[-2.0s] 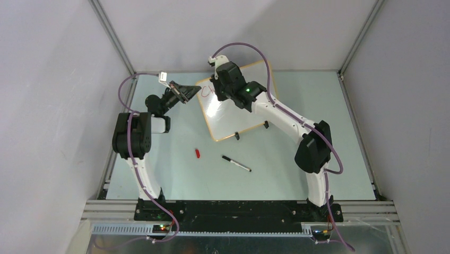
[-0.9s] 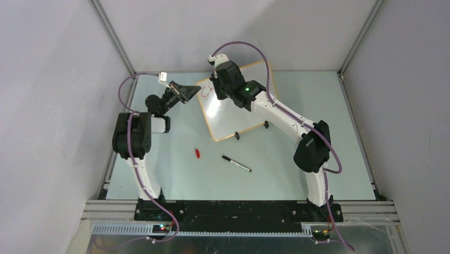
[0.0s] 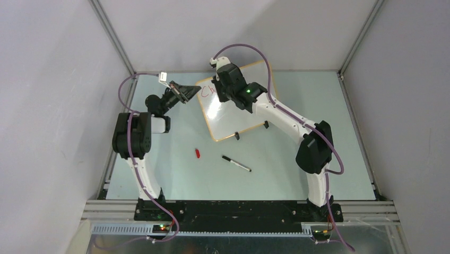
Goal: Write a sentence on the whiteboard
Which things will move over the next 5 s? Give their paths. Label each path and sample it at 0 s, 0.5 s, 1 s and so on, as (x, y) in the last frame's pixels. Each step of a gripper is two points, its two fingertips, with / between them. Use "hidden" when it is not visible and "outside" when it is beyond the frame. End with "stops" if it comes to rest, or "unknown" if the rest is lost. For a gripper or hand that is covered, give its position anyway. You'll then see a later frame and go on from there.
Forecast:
red whiteboard marker: (217, 88) (218, 88) (229, 83) (229, 81) (228, 80) (229, 83) (225, 89) stops
robot's right gripper: (220, 92)/(221, 92) (220, 92)/(222, 92) (231, 82)/(233, 81) (230, 81)/(232, 81) (224, 78)/(226, 77) (231, 85)/(232, 85) (224, 93)/(225, 92) (226, 86)/(228, 86) stops

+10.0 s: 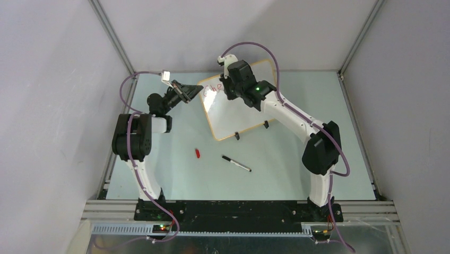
red whiteboard marker: (224, 88) (227, 88) (231, 89) (234, 89) (234, 87) (231, 87) (230, 86) stops

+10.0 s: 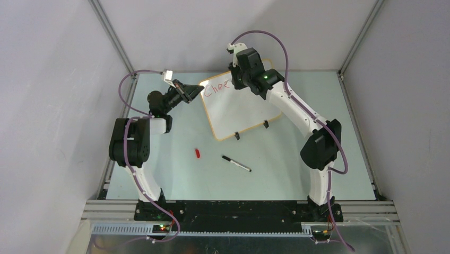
red whiteboard marker: (233, 79) (233, 79) (233, 80) (234, 83) (234, 82) (234, 82) (232, 79) (234, 78) (236, 79) (243, 78) (241, 77)
robot's right gripper: (234, 81)/(236, 80) (235, 81)/(236, 80) (235, 82)/(237, 82) (237, 86)/(238, 86) (237, 86)/(238, 86) (236, 85)/(238, 84) (235, 81)/(236, 81) (236, 80)/(238, 79) (237, 80)/(238, 79) (244, 80)/(245, 79) (241, 79)/(242, 79)

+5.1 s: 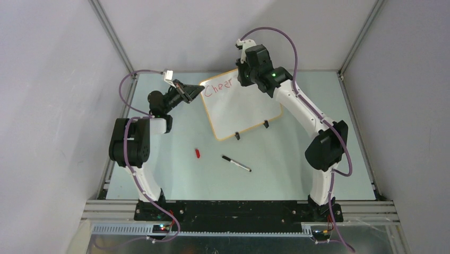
robot's right gripper: (240, 78)/(242, 77) (241, 78)/(242, 78) (240, 78)/(241, 78) (238, 79)/(239, 79) (238, 81)/(239, 80) (238, 81)/(240, 81) (241, 80)/(242, 80) (243, 83)/(244, 83) (239, 85)/(241, 85) (238, 88)/(240, 87) (246, 83)/(248, 82)

